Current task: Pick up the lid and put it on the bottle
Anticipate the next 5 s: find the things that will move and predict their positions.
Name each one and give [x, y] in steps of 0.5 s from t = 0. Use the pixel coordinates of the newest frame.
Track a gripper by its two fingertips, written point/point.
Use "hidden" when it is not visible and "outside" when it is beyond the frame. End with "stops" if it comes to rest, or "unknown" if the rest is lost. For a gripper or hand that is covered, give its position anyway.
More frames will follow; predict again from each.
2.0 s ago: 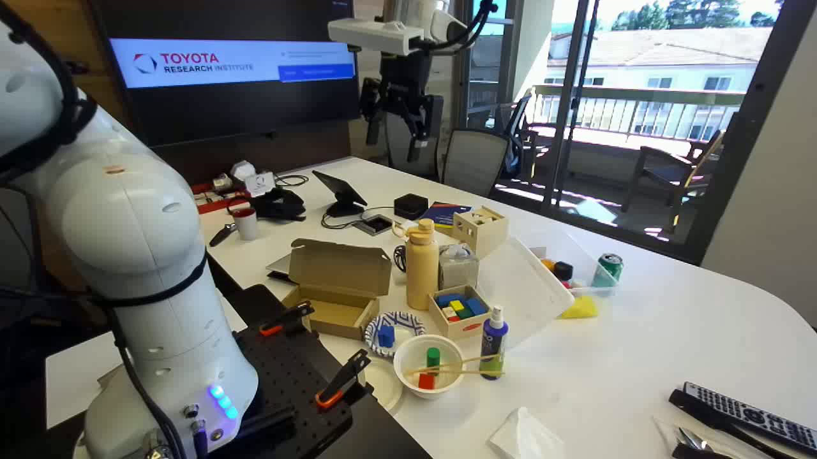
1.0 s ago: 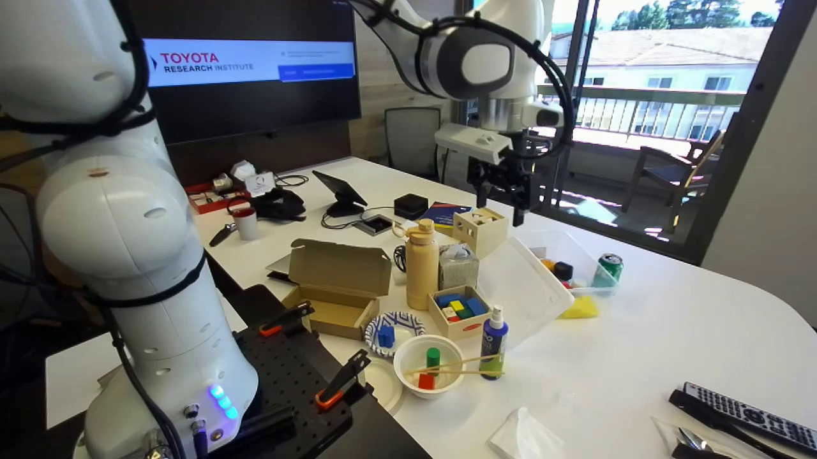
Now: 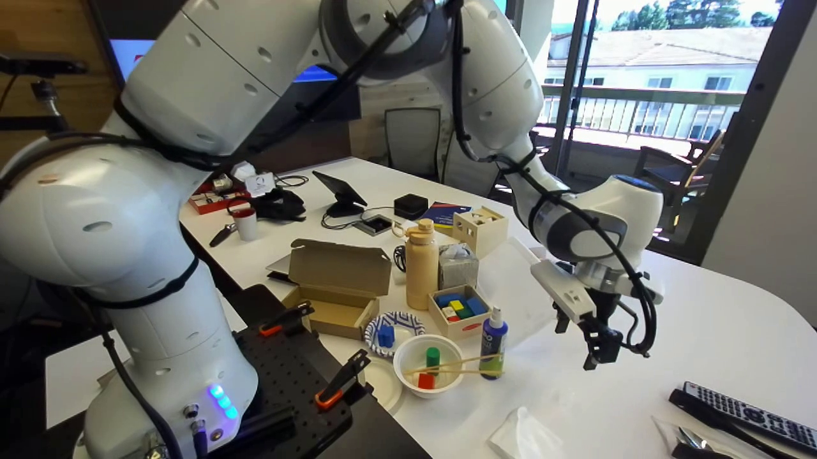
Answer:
small clear plastic lid: [563, 397] [563, 397] [563, 397] [563, 397] [564, 397] [566, 381] [555, 350] [526, 330] [497, 310] [486, 299] [486, 301]
gripper: [589, 367]/[561, 333] [572, 398]/[550, 363] [572, 407]/[551, 371] [577, 410]/[557, 376] [571, 406]/[561, 388] [577, 398]/[571, 388] [555, 336]/[548, 328] [506, 305]/[501, 298] [487, 304]/[483, 296] stops

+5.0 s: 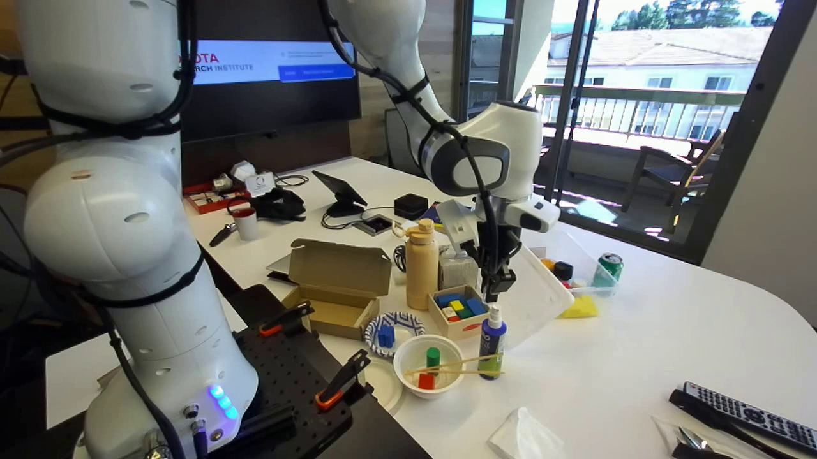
small clear plastic lid: [486, 301] [498, 303] [502, 305] [502, 306] [501, 306] [499, 305] stops

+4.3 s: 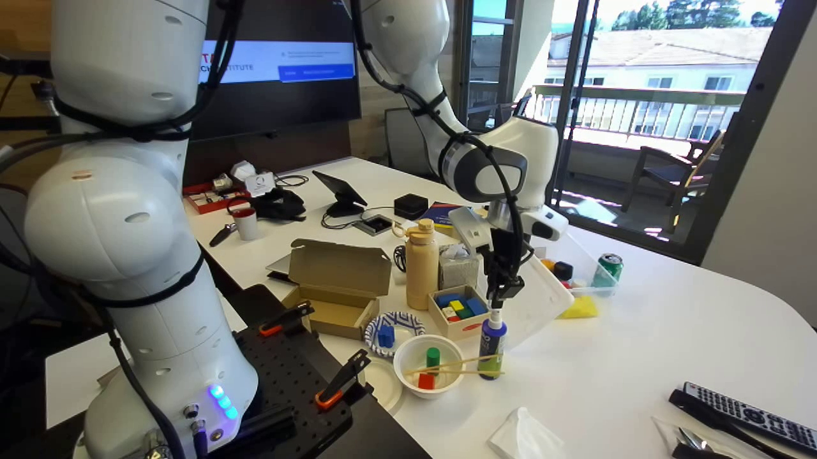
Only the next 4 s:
gripper: [497, 307]/[493, 299] [498, 307]/[494, 300] [500, 308]/[495, 301] [499, 313]/[494, 306] [499, 313]/[494, 305] [498, 314]/[493, 307] [489, 346]/[477, 325] [495, 346]/[478, 318] [507, 331]/[488, 304]

